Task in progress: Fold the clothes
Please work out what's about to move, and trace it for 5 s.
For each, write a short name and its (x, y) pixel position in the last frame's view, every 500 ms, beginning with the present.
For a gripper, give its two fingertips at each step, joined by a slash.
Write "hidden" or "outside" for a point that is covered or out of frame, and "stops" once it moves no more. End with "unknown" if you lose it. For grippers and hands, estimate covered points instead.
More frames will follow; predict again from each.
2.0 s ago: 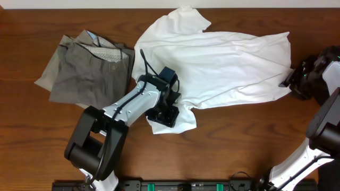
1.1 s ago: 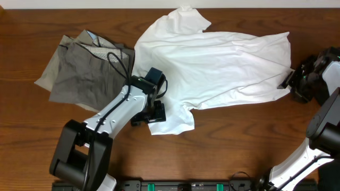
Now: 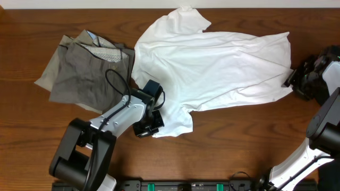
white t-shirt: (206, 69) (206, 69) (207, 72) (208, 76) (210, 80) (211, 81) (212, 85) (213, 87) (214, 88) (217, 88) (221, 88)
robot's left gripper: (154, 134)/(155, 134) (154, 133)/(155, 133) (153, 135)/(154, 135) (143, 140)/(143, 140) (142, 141)/(142, 141) (142, 141)/(142, 141) (139, 142)/(140, 142) (136, 145)/(138, 145) (138, 112)/(149, 111) (143, 93)/(155, 94) (147, 99)/(161, 100)
robot's right gripper: (283, 85)/(294, 94) (283, 82)/(288, 87) (286, 88)/(286, 88) (304, 106)/(304, 106) (302, 108)/(313, 117) (292, 117)/(296, 121) (296, 133)/(296, 133) (306, 104)/(309, 108) (292, 67)/(292, 67) (281, 77)/(281, 77) (283, 76)/(287, 80)

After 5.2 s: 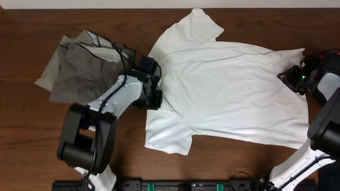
white t-shirt: (223, 89) (222, 90) (220, 90) (214, 90) (208, 90) (206, 90) (205, 90) (212, 87) stops
robot's left gripper: (152, 107)/(158, 107) (137, 119)/(147, 119) (152, 84)/(153, 84) (159, 85)/(159, 85) (142, 83)/(144, 83) (130, 74)/(145, 78) (124, 80)/(141, 83) (123, 86)/(141, 88) (121, 93)/(140, 95) (123, 128)/(142, 127) (137, 157)/(154, 153)
robot's right gripper: (279, 76)/(283, 80) (269, 73)/(273, 76) (258, 86)/(261, 88) (258, 94)/(262, 96) (283, 99)/(287, 101) (288, 95)/(290, 96) (288, 91)/(288, 91) (295, 86)/(295, 86) (296, 79)/(301, 85) (315, 72)/(323, 84) (299, 84)/(307, 95)

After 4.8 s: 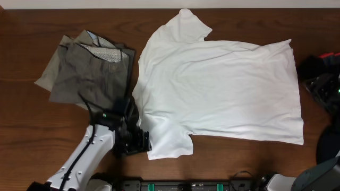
white t-shirt: (214, 87) (214, 87) (214, 87) (215, 86) (215, 85) (215, 85) (215, 84) (214, 83) (213, 77) (212, 73) (212, 71)
robot's left gripper: (134, 153)/(152, 149) (144, 159)/(157, 154) (152, 158)/(154, 157) (152, 136)/(153, 136) (152, 124)/(152, 124) (151, 125)/(152, 125) (151, 125)/(152, 125) (148, 117)/(149, 117) (146, 97)/(146, 97) (148, 83)/(149, 83) (147, 70)/(147, 70)
robot's right gripper: (304, 82)/(311, 93) (292, 85)/(301, 95) (292, 87)/(301, 96) (291, 97)/(300, 106) (285, 127)/(293, 137) (283, 137)/(291, 148) (287, 141)/(287, 141) (289, 133)/(289, 133) (292, 109)/(292, 109) (285, 90)/(285, 90) (287, 84)/(287, 84)

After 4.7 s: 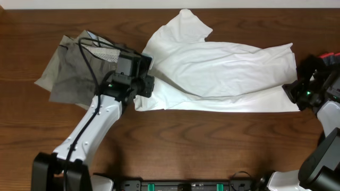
robot's left gripper: (148, 79)/(148, 79) (145, 65)/(146, 65) (123, 78)/(147, 81) (158, 93)/(175, 98) (162, 99)/(175, 95) (167, 98)/(171, 96) (175, 81)/(175, 81) (173, 69)/(177, 68) (167, 81)/(176, 81) (163, 83)/(168, 83) (170, 96)/(170, 97)
robot's right gripper: (284, 86)/(284, 86) (287, 83)/(288, 85) (281, 86)/(288, 97) (259, 93)/(265, 100) (251, 92)/(258, 99) (251, 92)/(258, 99) (251, 92)/(258, 99) (251, 92)/(258, 99) (250, 94)/(257, 101) (234, 92)/(241, 95) (234, 91)/(241, 94)

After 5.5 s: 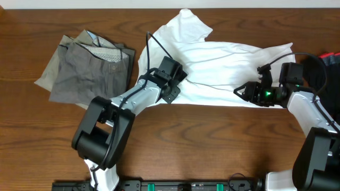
robot's left gripper: (169, 88)/(170, 88) (171, 62)/(171, 62) (167, 86)/(171, 89) (172, 81)/(177, 87) (175, 83)/(176, 84) (175, 73)/(175, 73) (172, 62)/(174, 64) (161, 68)/(169, 75) (163, 80)/(164, 81) (156, 68)/(157, 69) (157, 57)/(158, 58)

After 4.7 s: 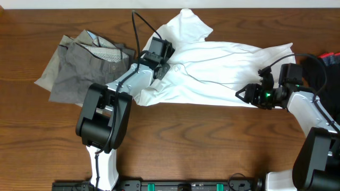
robot's left gripper: (156, 61)/(157, 62) (162, 67)/(164, 69) (177, 77)/(177, 78) (172, 62)/(172, 63) (165, 46)/(166, 47) (167, 72)/(167, 72) (151, 54)/(151, 55) (136, 53)/(145, 57) (130, 81)/(145, 86) (140, 95)/(143, 96) (136, 90)/(136, 90)
robot's right gripper: (236, 94)/(245, 98) (236, 94)/(245, 98) (237, 95)/(245, 99) (237, 96)/(245, 99) (237, 96)/(245, 100) (237, 96)/(245, 100) (237, 96)/(246, 100) (239, 96)/(250, 100) (249, 96)/(261, 105) (264, 100)/(274, 110) (273, 96)/(283, 104)

